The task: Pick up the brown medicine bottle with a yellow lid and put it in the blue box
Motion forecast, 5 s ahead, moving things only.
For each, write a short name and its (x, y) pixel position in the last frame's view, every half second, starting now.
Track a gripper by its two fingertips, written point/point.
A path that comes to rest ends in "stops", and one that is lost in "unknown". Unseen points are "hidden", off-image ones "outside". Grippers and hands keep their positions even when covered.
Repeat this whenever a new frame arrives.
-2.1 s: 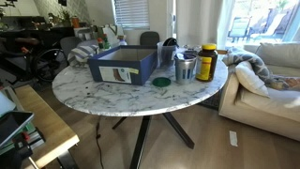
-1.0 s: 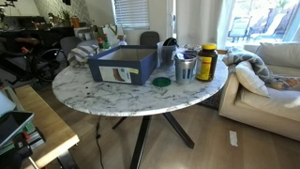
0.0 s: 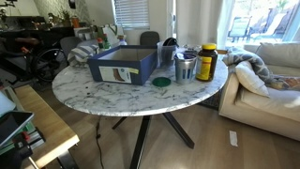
gripper: (74, 9)/(72, 7) (67, 3)/(70, 3) (65, 3)/(69, 2) outside (96, 5)/(107, 5) (100, 0)/outside outside outside outside outside (142, 21)/(155, 20)

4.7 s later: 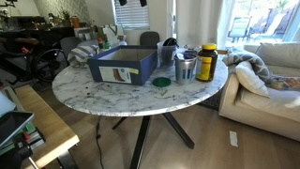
brown medicine bottle with yellow lid: (207, 63) (207, 63) (207, 63) (207, 63) (207, 63) (207, 63) (207, 63) (207, 63) (207, 63) (207, 63) (211, 54)
gripper: (126, 4)/(144, 6) (157, 28)/(166, 25) (194, 29)/(196, 27) (195, 29)/(197, 27) (202, 25)/(201, 19) (204, 38)/(203, 30) (209, 47)/(207, 39) (208, 48)/(207, 40) (206, 50)/(206, 43) (209, 52)/(209, 48) (212, 48)/(212, 44)

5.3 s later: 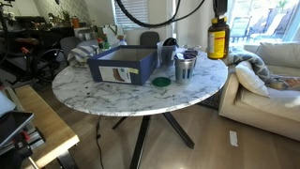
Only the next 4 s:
brown medicine bottle with yellow lid: (218, 39) (188, 6) (165, 0) (146, 5) (137, 10) (137, 22) (141, 38) (143, 48) (144, 54)
gripper: (221, 25)/(218, 23) outside outside outside outside (136, 14)/(130, 12) (145, 29)/(139, 28) (148, 35)/(143, 33) (148, 32)/(140, 29)

